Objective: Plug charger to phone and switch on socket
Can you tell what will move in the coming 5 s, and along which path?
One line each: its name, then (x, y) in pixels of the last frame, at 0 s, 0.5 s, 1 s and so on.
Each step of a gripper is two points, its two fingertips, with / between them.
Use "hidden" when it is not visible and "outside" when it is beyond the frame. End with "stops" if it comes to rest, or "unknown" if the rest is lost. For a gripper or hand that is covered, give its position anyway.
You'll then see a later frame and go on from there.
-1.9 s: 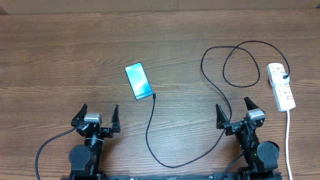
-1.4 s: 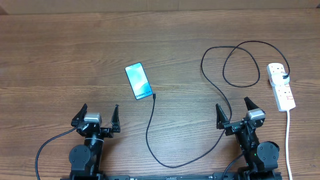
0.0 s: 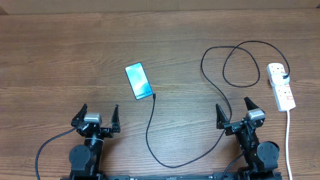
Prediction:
robot's left gripper: (87, 105)/(114, 106) (88, 105)/(114, 106) (87, 105)/(114, 106) (88, 105)/(114, 106) (87, 105)/(114, 106) (87, 105)/(114, 106) (90, 104)/(117, 108) (76, 103)/(110, 112) (87, 51)/(118, 51) (106, 50)/(130, 44) (125, 59)/(125, 59)

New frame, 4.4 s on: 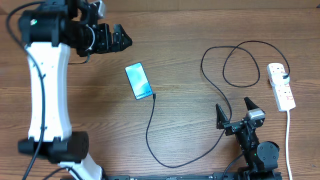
robot's left gripper: (104, 49)/(128, 43) (123, 56)/(123, 56) (127, 68)/(129, 67) (122, 73)/(145, 67) (125, 84)/(146, 77) (126, 84)/(145, 78) (124, 84)/(145, 79) (127, 84)/(145, 78) (128, 84)/(145, 78) (127, 84)/(147, 76) (128, 84)/(147, 77)

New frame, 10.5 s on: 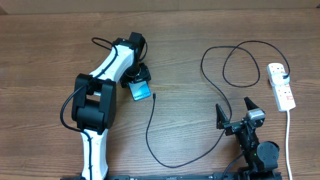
blue-screen smartphone: (138, 82) (135, 82) (134, 82) (134, 80) (134, 79) (133, 81) (138, 81) (150, 76) (161, 72) (165, 69) (165, 69)
robot's left gripper: (129, 87)/(144, 82) (125, 86)/(143, 80) (124, 84)/(141, 78) (125, 79)/(139, 75) (121, 79)/(141, 75) (124, 80)/(139, 76) (127, 82)/(141, 78) (138, 74)/(152, 68) (158, 72)/(168, 64) stops
robot's right gripper: (218, 105)/(244, 98) (218, 105)/(244, 98) (218, 105)/(244, 98) (218, 105)/(244, 98) (218, 105)/(244, 98) (218, 105)/(244, 98) (218, 105)/(244, 98) (218, 105)/(244, 98) (218, 105)/(244, 98) (219, 104)/(245, 97) (212, 110)/(236, 97)

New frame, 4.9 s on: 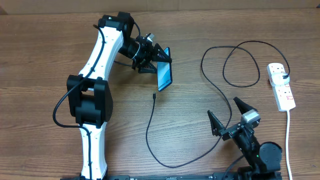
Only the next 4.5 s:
blue-screen smartphone: (165, 69) (165, 69) (169, 73) (174, 76) (176, 77) (176, 76) (176, 76) (176, 75) (175, 75) (170, 72)
robot's left gripper: (160, 70)/(169, 61) (159, 70)/(169, 62) (162, 71)/(172, 63) (169, 76)/(179, 69) (171, 76)/(181, 70) (171, 75)/(182, 69) (171, 75)/(182, 69) (170, 75)/(182, 68) (168, 75)/(185, 66) (164, 72)/(180, 61)
robot's right gripper: (210, 111)/(234, 98) (219, 96)/(246, 84) (192, 75)/(210, 75) (172, 81)/(189, 83) (167, 79)/(183, 82) (168, 82)/(180, 85) (170, 84)/(178, 86) (174, 84)/(174, 84) (173, 85)/(173, 85) (168, 81)/(168, 81)

